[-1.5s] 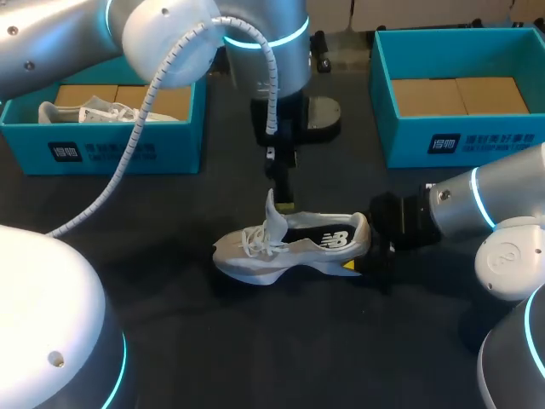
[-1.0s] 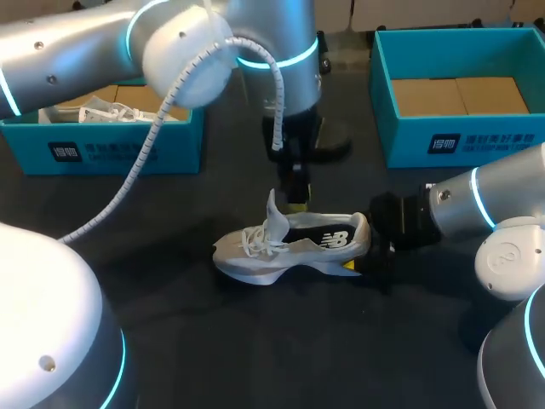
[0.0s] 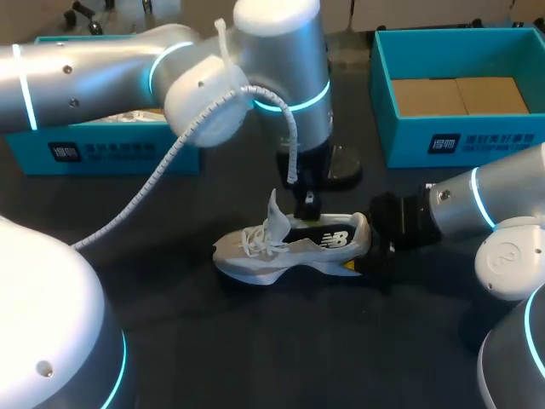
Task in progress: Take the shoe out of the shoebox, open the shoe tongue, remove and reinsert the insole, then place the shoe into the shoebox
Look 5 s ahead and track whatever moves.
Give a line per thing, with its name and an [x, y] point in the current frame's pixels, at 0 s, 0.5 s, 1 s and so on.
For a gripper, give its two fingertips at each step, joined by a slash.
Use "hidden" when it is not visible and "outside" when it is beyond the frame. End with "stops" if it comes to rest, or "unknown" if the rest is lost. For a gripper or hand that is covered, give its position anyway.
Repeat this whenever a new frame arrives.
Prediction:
robot's left gripper: [315, 223]/[315, 224] [320, 237]/[320, 238] [320, 248]/[320, 248] [322, 246]/[320, 253] [323, 242]/[320, 258] [322, 245]/[321, 253] [321, 245]/[321, 247] [318, 241]/[318, 242] [316, 231]/[316, 232] [310, 222]/[310, 223] [311, 224]/[311, 226]

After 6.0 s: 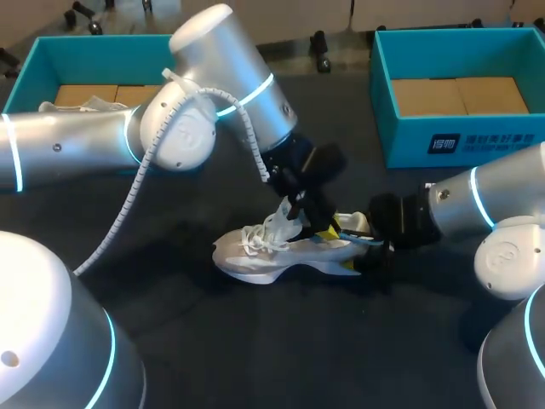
blue and black insole: [310, 240] [311, 241] [311, 241] [312, 240] [313, 239] [314, 228] [339, 207] [353, 182] [361, 155] [359, 148] [355, 140]
robot's left gripper: [336, 233]/[335, 238] [336, 222]/[326, 245] [335, 228]/[329, 246] [339, 231]/[335, 246] [341, 234]/[340, 237] [336, 221]/[335, 223] [354, 197]/[354, 199] [378, 160]/[378, 162] [377, 134]/[377, 137] [374, 135]/[374, 137] [371, 115]/[371, 116]

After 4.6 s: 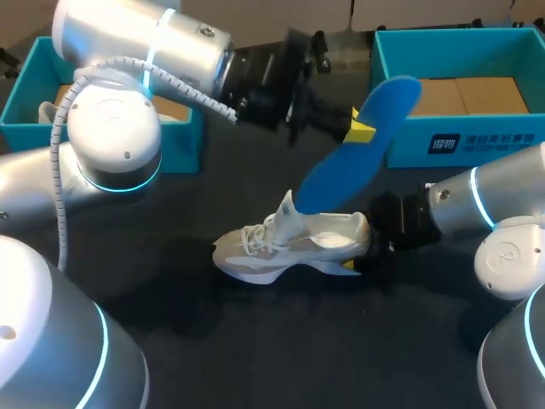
blue and black insole: [359, 147] [354, 138] [353, 121] [345, 109] [334, 108] [317, 112] [301, 121] [305, 124] [308, 121] stops
robot's left gripper: [373, 132]/[373, 134] [370, 111]/[370, 111] [367, 84]/[368, 84] [353, 64]/[353, 63] [344, 73]/[344, 73] [324, 78]/[323, 77] [298, 79]/[297, 77] [309, 84]/[308, 83] stops

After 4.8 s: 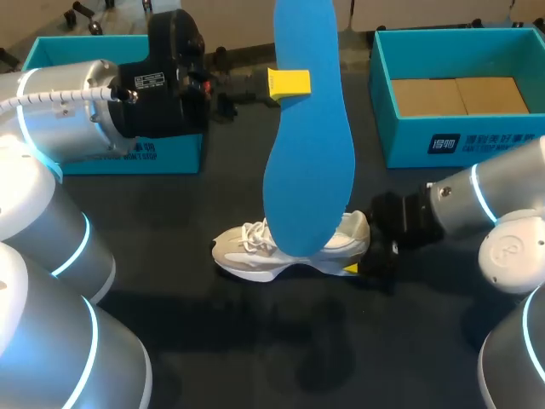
robot's right gripper: [347, 270]/[347, 232] [357, 263]/[357, 227] [357, 251]/[361, 216] [354, 249]/[360, 214] [353, 246]/[357, 210] [350, 243]/[351, 207] [349, 242]/[351, 205] [344, 229]/[346, 192] [331, 227]/[332, 192] [326, 240]/[327, 207] [323, 235]/[324, 225]

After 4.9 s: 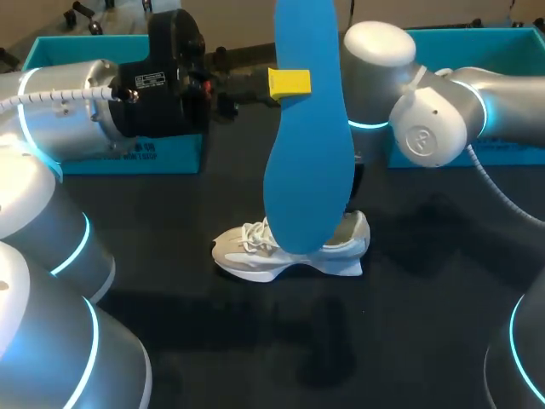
white and beige sneaker: [291, 245] [290, 245] [290, 232] [290, 219] [293, 218] [296, 217] [295, 225] [293, 235] [291, 241] stops
robot's right gripper: [323, 236]/[324, 222] [322, 233]/[322, 232] [323, 226]/[324, 225] [323, 230]/[324, 229] [324, 229]/[325, 228] [321, 242]/[323, 242] [315, 253]/[317, 253] [312, 261]/[314, 262] [292, 244]/[322, 251] [301, 225]/[336, 230] [309, 217]/[340, 222]

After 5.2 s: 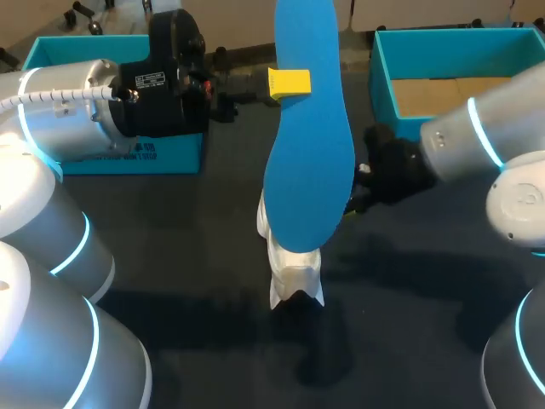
blue and black insole: [309, 120] [309, 120] [309, 120] [309, 120] [309, 120] [306, 115] [288, 110] [275, 103] [270, 100] [266, 112] [263, 140]
robot's left gripper: [311, 82]/[310, 81] [311, 82]/[310, 81] [311, 82]/[310, 81] [311, 82]/[310, 81] [311, 81]/[310, 81] [312, 83]/[311, 82] [288, 96]/[287, 97] [271, 92]/[270, 94] [268, 99]/[268, 102] [267, 103]/[266, 106] [257, 140]/[257, 143]
robot's right gripper: [306, 204]/[335, 212] [340, 186]/[354, 200] [365, 155]/[366, 178] [367, 148]/[366, 172] [368, 141]/[363, 169] stops

